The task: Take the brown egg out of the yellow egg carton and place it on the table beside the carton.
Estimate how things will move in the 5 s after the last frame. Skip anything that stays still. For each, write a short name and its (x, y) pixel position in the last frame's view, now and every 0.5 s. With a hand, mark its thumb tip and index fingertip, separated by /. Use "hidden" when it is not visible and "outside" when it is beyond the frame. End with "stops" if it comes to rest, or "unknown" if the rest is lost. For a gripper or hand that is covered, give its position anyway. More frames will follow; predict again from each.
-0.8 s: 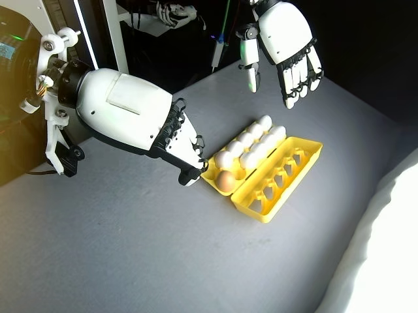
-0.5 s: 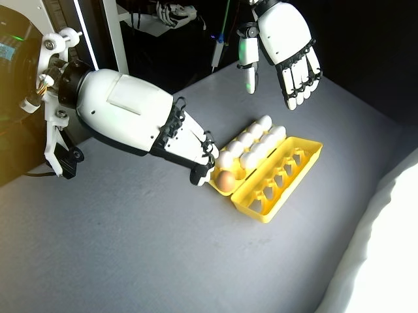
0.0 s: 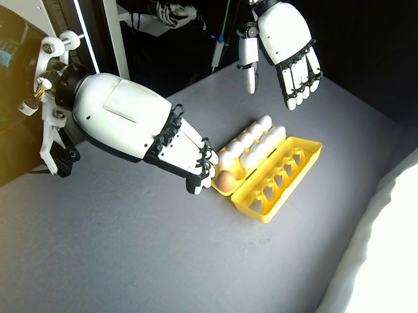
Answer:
left robot hand: (148, 153)/(216, 162) (162, 177)/(226, 173) (180, 183)/(237, 177) (192, 181)/(242, 175) (196, 181)/(242, 174) (199, 181)/(239, 175) (206, 179)/(238, 176) (212, 178)/(235, 177) (214, 179)/(232, 177) (218, 178)/(236, 176) (211, 178)/(230, 177)

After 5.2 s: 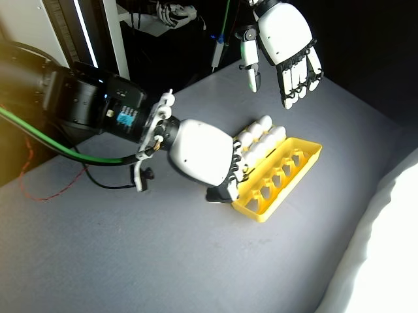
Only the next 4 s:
left robot hand: (207, 179)/(227, 177) (191, 192)/(210, 190) (191, 196)/(210, 194) (188, 195)/(212, 195) (184, 196)/(216, 196) (183, 196)/(220, 195) (183, 196)/(229, 193) (179, 188)/(233, 185) (176, 183)/(234, 179)

